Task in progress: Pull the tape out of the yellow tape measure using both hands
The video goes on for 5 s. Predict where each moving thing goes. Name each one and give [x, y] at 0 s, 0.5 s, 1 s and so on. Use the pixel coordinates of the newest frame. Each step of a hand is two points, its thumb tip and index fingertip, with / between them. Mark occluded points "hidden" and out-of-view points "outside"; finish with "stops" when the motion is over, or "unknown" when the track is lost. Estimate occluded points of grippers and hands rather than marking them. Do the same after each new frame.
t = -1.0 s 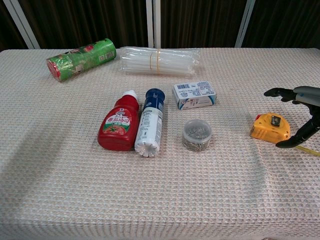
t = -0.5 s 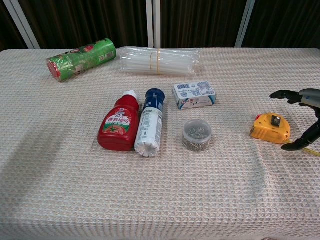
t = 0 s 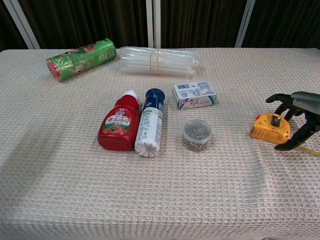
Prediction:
yellow tape measure: [270, 128] [270, 128] [270, 129] [268, 116] [235, 65] [168, 30] [127, 21] [125, 24] stops
right robot hand: [275, 148]/[266, 101] [273, 145]/[265, 113] [273, 141]/[267, 114] [269, 128]/[266, 102] [234, 77]/[240, 50] [164, 42]/[176, 23] [120, 32]/[136, 18] [118, 34]/[134, 19] stops
left robot hand: outside outside outside outside [6, 64]/[1, 59] [16, 40]/[11, 34] outside [123, 1]/[114, 0] [118, 1]/[113, 0] [118, 2]/[120, 0] [116, 2]/[115, 0]

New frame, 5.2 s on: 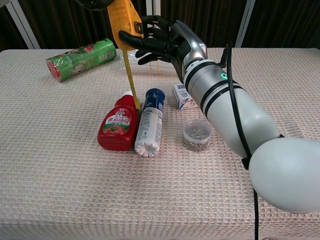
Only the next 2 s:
yellow tape measure: [125, 23] [123, 23] [121, 28] [124, 32] [150, 53]
right robot hand: [119, 34]/[135, 20] [117, 34]/[133, 20] [116, 40]/[132, 24] [120, 44]/[135, 26] [148, 65]/[159, 44]

